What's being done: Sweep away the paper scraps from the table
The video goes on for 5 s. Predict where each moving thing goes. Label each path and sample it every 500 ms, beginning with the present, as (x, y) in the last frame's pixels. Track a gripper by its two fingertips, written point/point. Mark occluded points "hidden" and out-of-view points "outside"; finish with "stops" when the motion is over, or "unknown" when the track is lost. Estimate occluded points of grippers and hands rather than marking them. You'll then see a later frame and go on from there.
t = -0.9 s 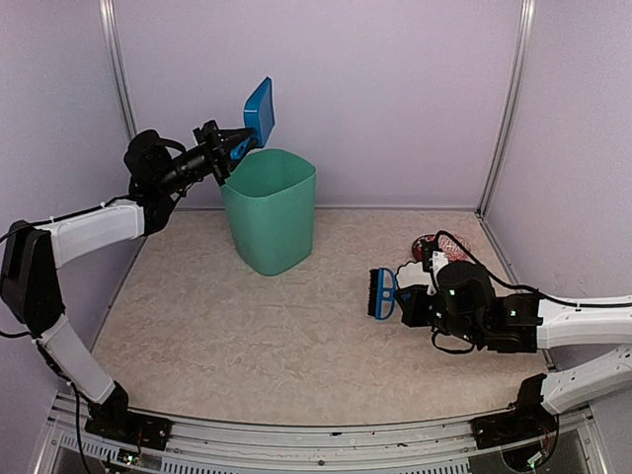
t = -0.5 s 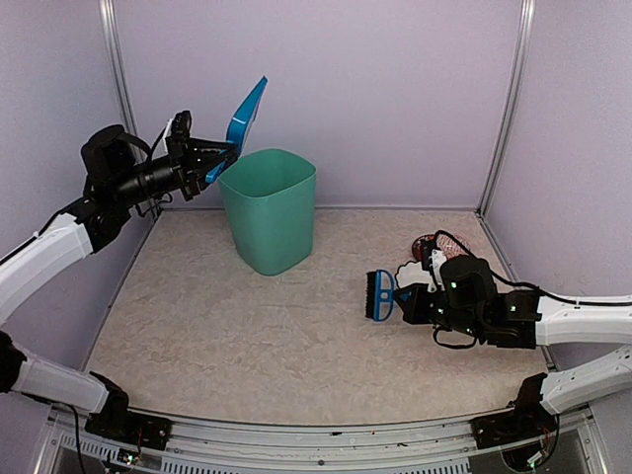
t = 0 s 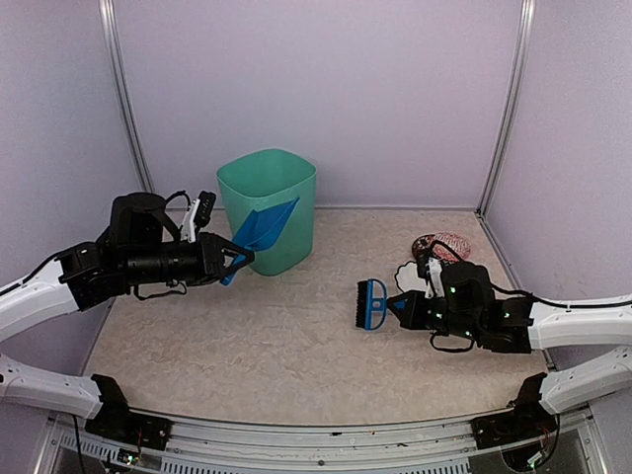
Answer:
blue dustpan: (262, 230) (269, 292) (271, 306) (273, 310) (283, 313) stops
blue hand brush: (374, 305) (361, 315) (348, 332) (345, 338) stops
robot's left gripper: (247, 259)/(252, 257) (254, 316)/(260, 315) (256, 329)/(263, 329) (258, 329)/(265, 329) (271, 319)/(285, 319) (261, 317)/(302, 319) (219, 262)/(260, 252) (151, 249)/(188, 236) (135, 266)/(174, 258) (126, 256)/(163, 248) (133, 256)/(168, 251)
robot's right gripper: (389, 302)/(390, 302) (376, 311)/(377, 312) (360, 328)/(361, 328) (362, 328)/(381, 334) (402, 308)/(432, 314) (421, 308)/(457, 312) (438, 294)/(479, 294) (453, 272)/(495, 265) (465, 270)/(503, 261) (461, 266)/(497, 256) (462, 264)/(496, 256)

